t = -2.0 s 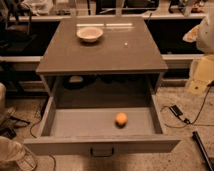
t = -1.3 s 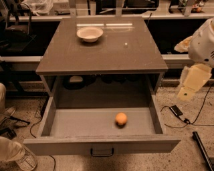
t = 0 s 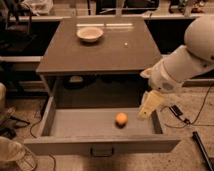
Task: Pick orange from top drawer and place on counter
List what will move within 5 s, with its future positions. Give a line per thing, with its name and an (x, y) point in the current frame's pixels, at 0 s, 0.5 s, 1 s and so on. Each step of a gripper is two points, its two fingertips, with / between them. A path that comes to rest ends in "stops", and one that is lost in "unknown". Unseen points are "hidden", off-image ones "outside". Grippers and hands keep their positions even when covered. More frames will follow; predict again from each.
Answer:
robot gripper: (141, 74)/(140, 120) (136, 82)/(135, 123) (131, 89)/(130, 127) (128, 89)/(128, 126) (127, 88)/(126, 124) (125, 93)/(124, 126) (124, 96)/(124, 129) (123, 97)/(124, 131) (120, 102)/(121, 130) (118, 107)/(118, 124) (118, 109)/(117, 123)

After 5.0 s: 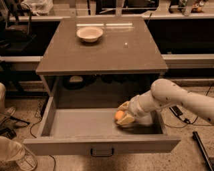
orange: (121, 116) (120, 116) (121, 113) (121, 109) (124, 103) (129, 94) (137, 78) (140, 68) (136, 61) (130, 53) (126, 48)
robot gripper: (118, 109)/(117, 123) (118, 109)/(117, 123) (118, 106)/(117, 121) (118, 101)/(118, 118) (121, 95)/(121, 112) (127, 85)/(125, 102) (135, 69)/(131, 85) (138, 60)/(133, 74) (135, 53)/(129, 67) (130, 46)/(124, 58) (125, 43)/(119, 52)

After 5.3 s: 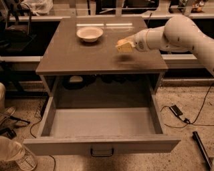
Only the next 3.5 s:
orange: (122, 45) (120, 45) (119, 45) (118, 46) stops
robot gripper: (122, 41)/(116, 48) (120, 40)/(114, 47) (119, 41)/(113, 47) (118, 42)/(112, 48) (118, 42)/(111, 48) (121, 42)/(109, 53) (128, 43)/(115, 53) (134, 44)/(121, 53)

